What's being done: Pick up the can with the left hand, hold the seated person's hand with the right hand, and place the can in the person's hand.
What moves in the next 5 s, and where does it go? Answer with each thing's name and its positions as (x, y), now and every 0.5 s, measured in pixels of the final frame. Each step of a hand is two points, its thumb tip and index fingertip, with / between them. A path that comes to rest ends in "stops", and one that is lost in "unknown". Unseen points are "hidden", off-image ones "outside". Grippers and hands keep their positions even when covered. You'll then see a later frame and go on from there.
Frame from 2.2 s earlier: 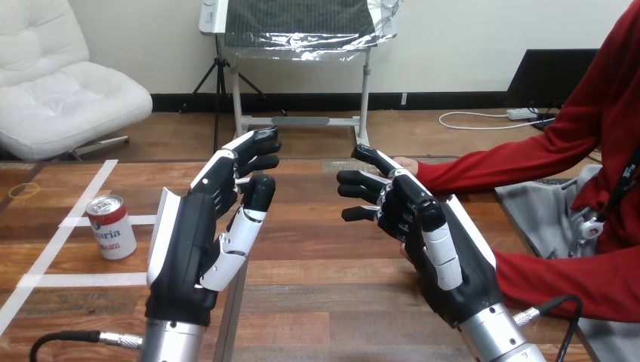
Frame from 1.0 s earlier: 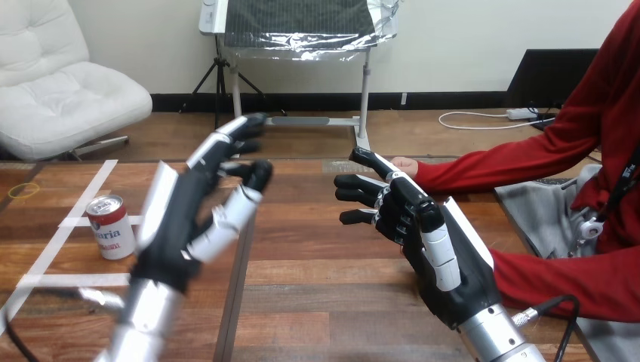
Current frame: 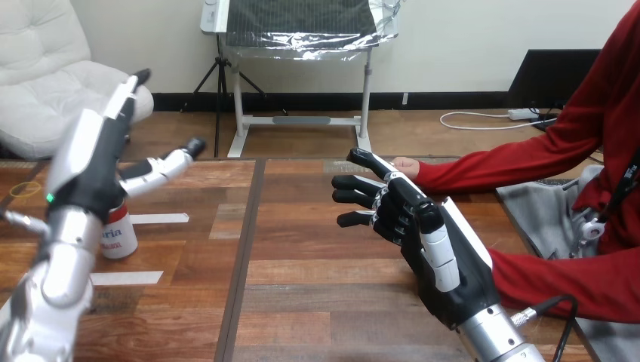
left robot hand: (202, 143)/(149, 72) (196, 150)/(144, 81) (190, 157)/(139, 90) (182, 170)/(132, 104) (171, 178)/(119, 115) (164, 174)/(108, 114) (162, 172)/(104, 116) (165, 180)/(109, 132) (167, 187)/(114, 147) (169, 193)/(119, 156) (172, 198)/(123, 160)
right robot hand: (426, 205)/(349, 155) (426, 205)/(349, 155) (425, 205)/(349, 156) (426, 204)/(349, 156) (430, 199)/(351, 151) (436, 193)/(353, 142) (438, 191)/(353, 136) (439, 191)/(353, 135) stops

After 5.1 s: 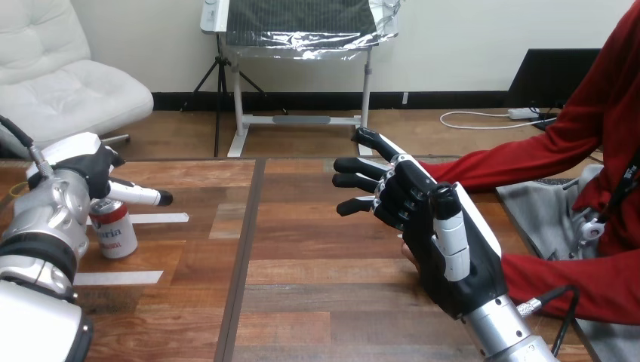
left robot hand: (172, 199)/(124, 161) (171, 204)/(124, 162) (170, 208)/(124, 162) (170, 214)/(123, 163) (169, 220)/(120, 169) (170, 228)/(120, 180) (169, 236)/(122, 190) (167, 241)/(125, 197) (158, 244)/(126, 200) (147, 248)/(125, 201) (141, 250)/(125, 201)
right robot hand: (444, 189)/(354, 134) (445, 188)/(355, 134) (446, 188)/(356, 133) (447, 188)/(356, 133) (449, 186)/(355, 131) (452, 185)/(354, 126) (455, 185)/(353, 123) stops

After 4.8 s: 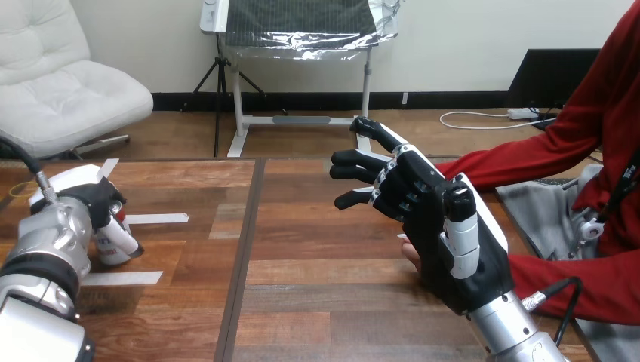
red and white can: (111, 235) (114, 235) (119, 236) (125, 242) (127, 246) (127, 247) (127, 247) (123, 247) stops
left robot hand: (141, 251)/(125, 201) (141, 249)/(125, 200) (142, 246)/(125, 199) (145, 249)/(125, 207) (146, 252)/(123, 212) (146, 253)/(123, 212) (145, 253)/(122, 212) (144, 252)/(120, 212) (141, 250)/(118, 212) (144, 249)/(120, 212) (147, 248)/(124, 214)

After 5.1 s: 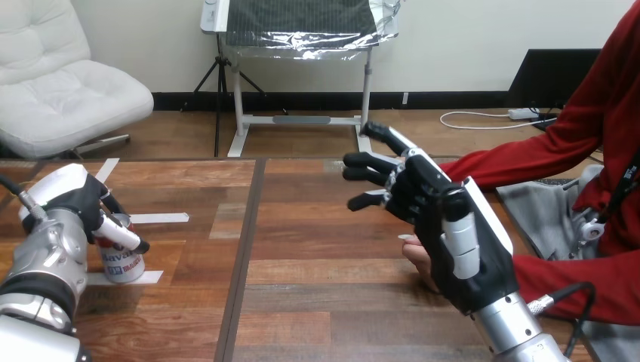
red and white can: (120, 249) (126, 245) (134, 239) (141, 228) (146, 215) (159, 201) (169, 194) (177, 191) (184, 188) stops
left robot hand: (148, 248)/(125, 214) (154, 243)/(132, 210) (161, 235)/(140, 203) (167, 225)/(146, 193) (174, 212)/(152, 179) (185, 199)/(164, 165) (196, 193)/(175, 158) (203, 191)/(184, 154) (211, 188)/(192, 151) stops
right robot hand: (453, 193)/(363, 128) (451, 195)/(375, 151) (460, 187)/(386, 144) (457, 180)/(383, 135) (428, 183)/(384, 138) (407, 193)/(392, 142) (408, 207)/(405, 150) (415, 221)/(417, 163) (423, 235)/(429, 175) (434, 261)/(434, 206) (442, 282)/(440, 232)
human hand on the left: (399, 237)/(403, 250) (400, 237)/(404, 250) (399, 241)/(403, 254) (398, 247)/(403, 259) (396, 249)/(401, 261) (393, 250)/(398, 262) (390, 250)/(395, 262) (387, 249)/(393, 261) (384, 248)/(390, 261) (381, 249)/(387, 262) (378, 249)/(385, 262)

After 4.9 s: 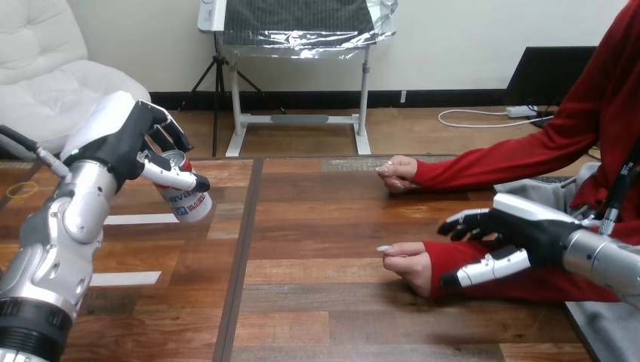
left robot hand: (208, 185)/(190, 149) (208, 185)/(189, 149) (208, 186)/(189, 149) (209, 187)/(190, 150) (209, 187)/(190, 151) (209, 187)/(190, 151) (209, 187)/(190, 151) (209, 187)/(190, 151) (212, 184)/(193, 148) (215, 181)/(196, 144) (219, 178)/(199, 141)
right robot hand: (442, 281)/(438, 230) (442, 287)/(446, 239) (446, 294)/(448, 239) (462, 307)/(456, 239) (474, 313)/(464, 236) (476, 313)/(465, 234) (473, 307)/(463, 231) (467, 297)/(462, 226) (463, 289)/(461, 221) (459, 280)/(461, 216) (454, 271)/(459, 211)
human hand on the left: (378, 249)/(385, 262) (376, 250)/(383, 263) (373, 253)/(381, 265) (370, 254)/(379, 265) (367, 251)/(376, 262) (367, 249)/(375, 260) (365, 247)/(373, 259) (365, 240)/(373, 252) (364, 231)/(372, 245) (364, 223)/(370, 238) (363, 213)/(366, 232)

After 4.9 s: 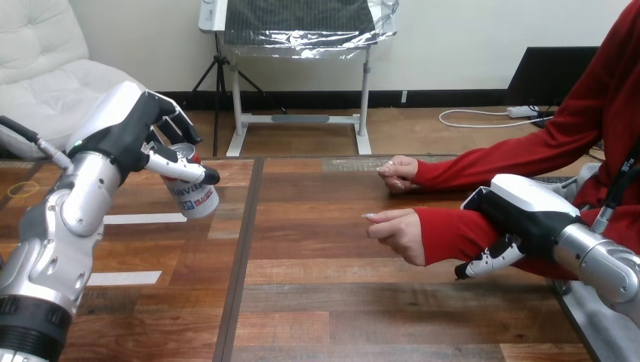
red and white can: (190, 181) (192, 179) (195, 178) (213, 181) (240, 181) (267, 177) (288, 175) (304, 184) (317, 193) (323, 196) (327, 197)
left robot hand: (218, 178)/(199, 141) (221, 177)/(201, 139) (224, 175)/(204, 137) (241, 178)/(221, 141) (267, 179)/(248, 141) (295, 176)/(276, 137) (315, 173)/(298, 135) (331, 182)/(315, 144) (346, 190)/(331, 152) (354, 190)/(338, 155) (361, 188)/(343, 155)
right robot hand: (456, 273)/(460, 212) (447, 265)/(457, 206) (441, 254)/(457, 199) (435, 250)/(452, 194) (423, 248)/(441, 191) (415, 246)/(432, 189) (403, 244)/(421, 187) (392, 241)/(412, 184) (386, 238)/(407, 181) (388, 241)/(409, 184) (391, 241)/(413, 184)
human hand on the left: (363, 216)/(369, 232) (361, 199)/(356, 230) (365, 179)/(338, 227) (360, 173)/(330, 222) (349, 174)/(319, 226) (339, 173)/(309, 227) (331, 172)/(297, 229) (331, 168)/(285, 225) (333, 171)/(299, 217) (338, 177)/(305, 220) (342, 178)/(308, 220)

